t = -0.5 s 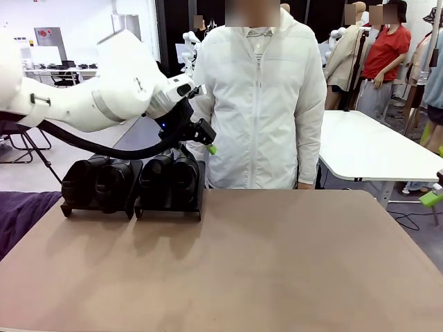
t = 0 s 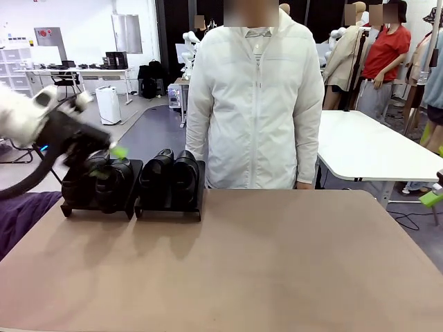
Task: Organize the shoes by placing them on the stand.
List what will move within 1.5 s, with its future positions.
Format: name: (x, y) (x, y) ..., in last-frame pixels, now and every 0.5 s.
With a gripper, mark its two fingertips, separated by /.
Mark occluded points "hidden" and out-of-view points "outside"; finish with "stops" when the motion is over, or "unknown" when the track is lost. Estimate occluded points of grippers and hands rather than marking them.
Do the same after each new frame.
robot's left gripper: (124, 157)/(109, 173) (95, 187)/(78, 209) (95, 183)/(78, 204) (95, 183)/(78, 204)

